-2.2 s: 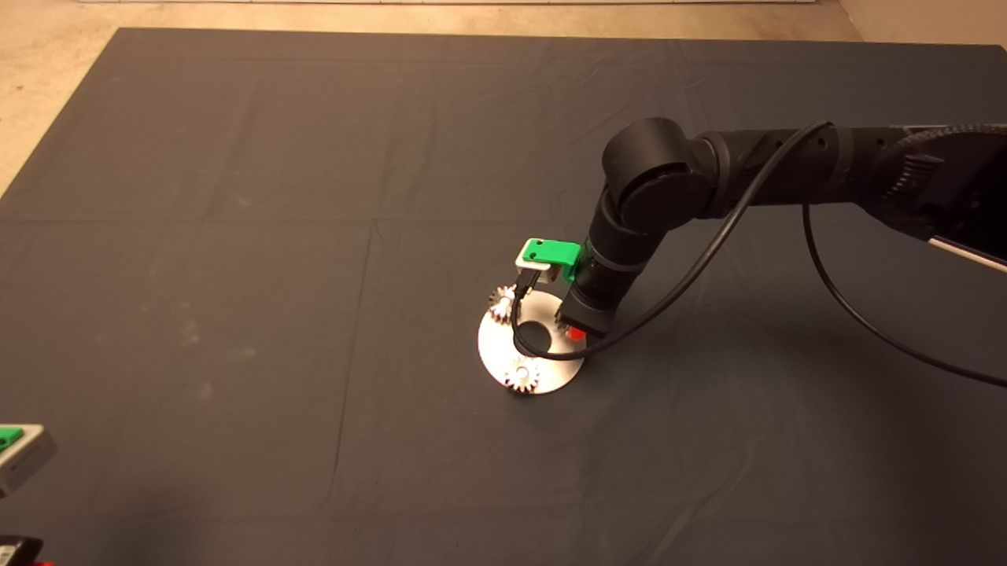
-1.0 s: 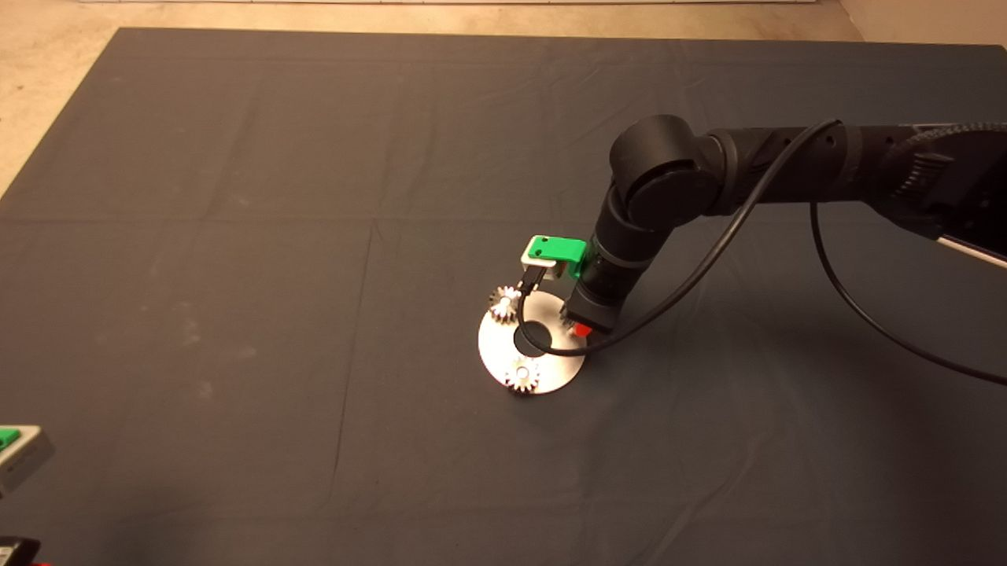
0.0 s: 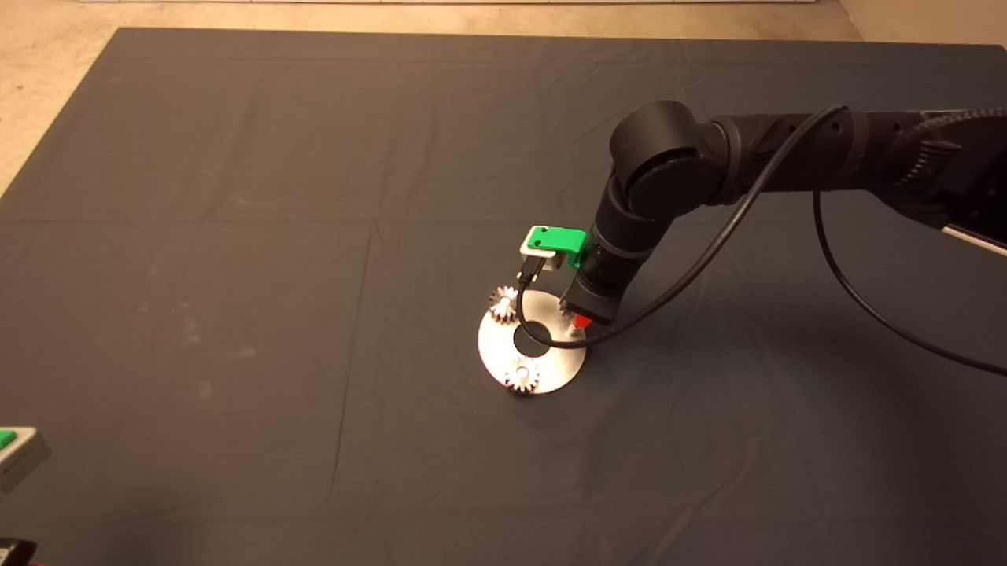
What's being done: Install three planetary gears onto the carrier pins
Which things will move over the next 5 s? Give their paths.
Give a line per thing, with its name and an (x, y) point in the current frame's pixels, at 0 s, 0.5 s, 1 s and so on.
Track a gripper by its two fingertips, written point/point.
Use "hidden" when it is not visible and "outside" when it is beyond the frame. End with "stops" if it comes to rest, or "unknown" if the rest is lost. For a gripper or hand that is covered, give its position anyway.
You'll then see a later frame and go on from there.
robot's right gripper: (580, 318)/(589, 297) (579, 321)/(588, 300) (579, 325)/(587, 304) (578, 330)/(587, 309) (578, 334)/(586, 312) stops

